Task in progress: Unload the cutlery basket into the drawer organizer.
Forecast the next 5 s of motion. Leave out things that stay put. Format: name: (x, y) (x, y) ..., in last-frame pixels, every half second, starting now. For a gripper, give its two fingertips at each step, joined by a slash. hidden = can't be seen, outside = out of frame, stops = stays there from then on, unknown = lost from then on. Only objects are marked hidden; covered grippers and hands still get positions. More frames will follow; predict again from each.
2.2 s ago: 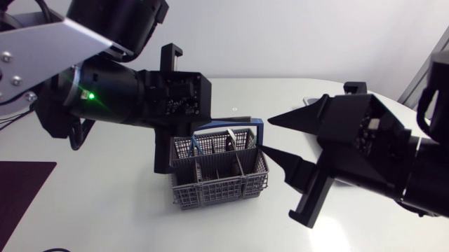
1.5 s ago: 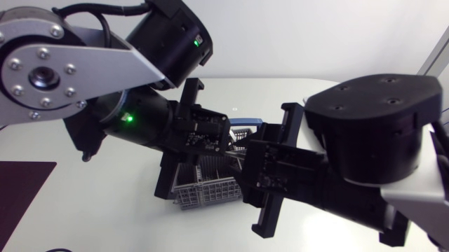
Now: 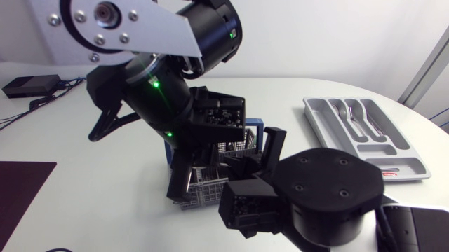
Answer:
small metal spoon: (222, 166) (252, 153) (283, 141) (299, 134) (294, 136) (288, 139) (265, 166) (236, 204) hidden hidden hidden
robot's left gripper: (216, 165)/(215, 166) (213, 135)/(212, 153) (194, 50)/(209, 90) (188, 58)/(204, 99) (219, 88)/(236, 129) (237, 113)/(254, 152) (250, 122)/(263, 166) (249, 137)/(257, 170) (221, 130)/(232, 170) (205, 139)/(216, 183) (183, 139)/(196, 182)
robot's right gripper: (225, 161)/(226, 158) (231, 164)/(231, 164) (273, 137)/(273, 137) (319, 130)/(319, 130) (309, 141)/(309, 141) (287, 140)/(287, 140) (268, 150)/(268, 150) (260, 157)/(260, 157) (268, 197)/(273, 184) outside/(269, 242) outside

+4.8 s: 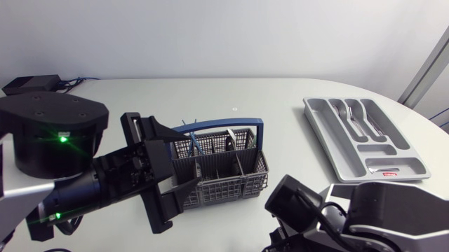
small metal spoon: hidden hidden (289, 230) (319, 206) (368, 172) (386, 167) (388, 171) (388, 172) hidden hidden hidden
green plastic spoon: (254, 142) (254, 142) (254, 142) (254, 142) (254, 142) (254, 142) (254, 142) (254, 142) (254, 142) (249, 141) (231, 137)
white plastic spoon: (233, 141) (233, 141) (233, 141) (233, 141) (233, 141) (233, 141) (233, 141) (233, 141) (233, 141) (230, 140) (216, 141)
thin blue plastic utensil: (194, 140) (194, 140) (194, 140) (194, 140) (194, 140) (194, 140) (194, 140) (194, 140) (194, 140) (193, 145) (191, 162)
thin blue plastic utensil: (192, 140) (192, 140) (192, 140) (192, 140) (192, 140) (192, 140) (192, 140) (192, 140) (192, 140) (191, 146) (191, 166)
robot's left gripper: (189, 136)/(202, 179) (178, 143)/(192, 185) (174, 143)/(188, 185) (171, 142)/(186, 183) (171, 142)/(186, 183) (171, 142)/(187, 183) (145, 137)/(166, 173) (133, 129)/(156, 150) (154, 112)/(173, 125) (179, 128)/(179, 129) (182, 165)/(182, 165)
robot's right gripper: outside outside outside/(281, 251) (327, 207)/(327, 207) (373, 173)/(373, 173) (389, 168)/(389, 168) (387, 158)/(387, 140) (299, 169)/(303, 148) (265, 198)/(268, 179) (256, 184)/(257, 183) (260, 166)/(260, 166)

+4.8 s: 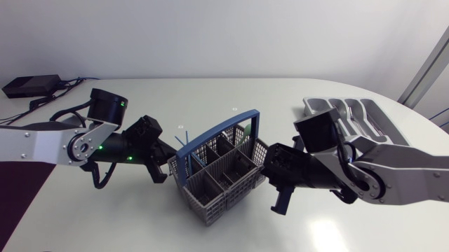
gray cutlery basket with blue handle: (219, 169) (220, 174) (221, 175) (222, 177) (225, 177) (233, 172) (214, 165) (206, 161) stops
green plastic spoon: (243, 139) (214, 136) (213, 137) (213, 138) (210, 141) (197, 149) (173, 164) (166, 164) stops
white plastic spoon: (226, 139) (202, 146) (202, 147) (203, 149) (203, 152) (201, 165) (190, 171) (184, 170) stops
thin blue plastic utensil: (190, 153) (193, 176) (194, 179) (195, 182) (201, 186) (229, 193) (236, 178) (232, 172) (229, 173) stops
thin blue plastic utensil: (189, 154) (194, 183) (195, 186) (196, 189) (204, 192) (236, 198) (238, 182) (234, 176) (231, 176) stops
robot's left gripper: (182, 155)/(182, 155) (190, 182)/(190, 182) (169, 149)/(171, 152) (188, 112)/(190, 114) (203, 135)/(204, 135) (194, 150)/(194, 150) (171, 166)/(171, 166) (166, 163)/(166, 163) (148, 147)/(150, 150) (139, 139)/(144, 145) (153, 148)/(158, 151)
robot's right gripper: (262, 174)/(262, 174) (254, 153)/(254, 153) (265, 159)/(268, 152) (259, 217)/(259, 213) (246, 221)/(246, 219) (275, 193)/(275, 192) (258, 160)/(259, 159) (253, 154)/(253, 153) (259, 157)/(262, 151) (270, 161)/(279, 147) (275, 167)/(286, 151)

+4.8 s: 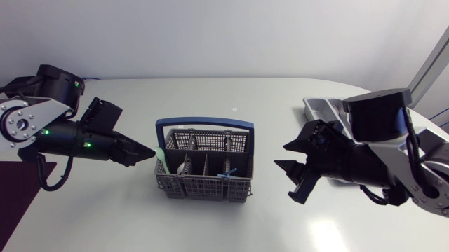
green plastic spoon: (163, 163) (163, 163) (163, 163) (164, 160) (167, 155) (170, 149) (176, 135) (229, 175) (249, 172) (269, 170) (299, 165)
robot's left gripper: (151, 151)/(156, 155) (158, 148)/(163, 150) (150, 145)/(155, 147) (159, 153)/(163, 155) (163, 149)/(166, 150) (169, 142)/(170, 142) (170, 126)/(170, 127) (228, 171)/(228, 171) (243, 179)/(244, 179) (241, 170)/(245, 181) (190, 107)/(209, 126)
robot's right gripper: (274, 164)/(284, 149) (275, 169)/(286, 153) (276, 173)/(286, 156) (276, 173)/(286, 156) (276, 178)/(287, 160) (277, 178)/(288, 160) (265, 177)/(276, 155) (245, 196)/(253, 169) (238, 194)/(240, 183) (238, 190)/(238, 190) (296, 166)/(296, 166)

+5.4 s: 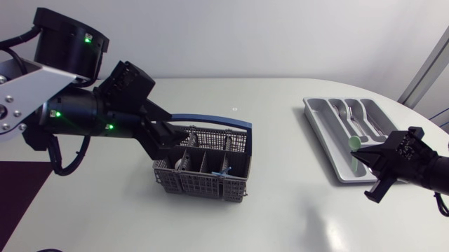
green plastic spoon: (354, 153) (396, 147) (403, 155) (389, 168) (389, 168) (389, 168) (389, 168) (389, 168) hidden hidden hidden
white plastic spoon: (179, 167) (179, 167) (179, 167) (179, 167) (179, 167) hidden hidden hidden hidden (163, 125) (195, 123)
robot's left gripper: (171, 116)/(190, 137) (164, 126)/(182, 148) (154, 133)/(172, 156) (151, 137)/(169, 161) (158, 154)/(176, 177) (166, 148)/(183, 167) (168, 152)/(182, 167) (170, 150)/(177, 157) (166, 153)/(168, 155) (159, 132)/(160, 134) (170, 88)/(172, 90)
robot's right gripper: (350, 154)/(350, 154) (393, 149)/(393, 149) (399, 160)/(400, 159) (394, 173)/(402, 160) (388, 168)/(404, 152) (365, 161)/(384, 142) (356, 160)/(375, 140) (355, 158)/(374, 138) (354, 161)/(373, 141) (351, 162)/(370, 141) (322, 157)/(342, 132)

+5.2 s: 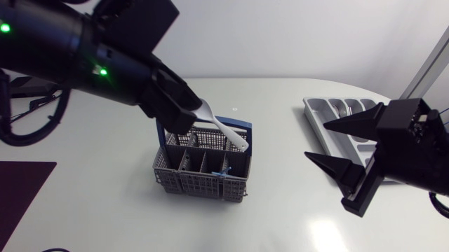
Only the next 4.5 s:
white plastic spoon: (216, 122) (228, 131) (241, 139) (275, 146) (310, 152) (345, 158) (393, 149) (393, 164) (394, 169) (394, 169)
robot's left gripper: (198, 104)/(200, 106) (223, 127)/(224, 128) (227, 127)/(229, 128) (224, 117)/(238, 122) (196, 100)/(217, 111) (184, 119)/(203, 137) (178, 126)/(196, 146) (176, 133)/(194, 158) (177, 139)/(194, 165) (197, 147)/(213, 181)
robot's right gripper: (303, 157)/(323, 127) (250, 157)/(266, 128) (240, 151)/(245, 141) (243, 153)/(244, 152) (281, 164)/(281, 163) (343, 162)/(343, 162) (390, 154)/(390, 153) (393, 166)/(393, 166) (390, 171)/(391, 161) (393, 163)/(398, 148)

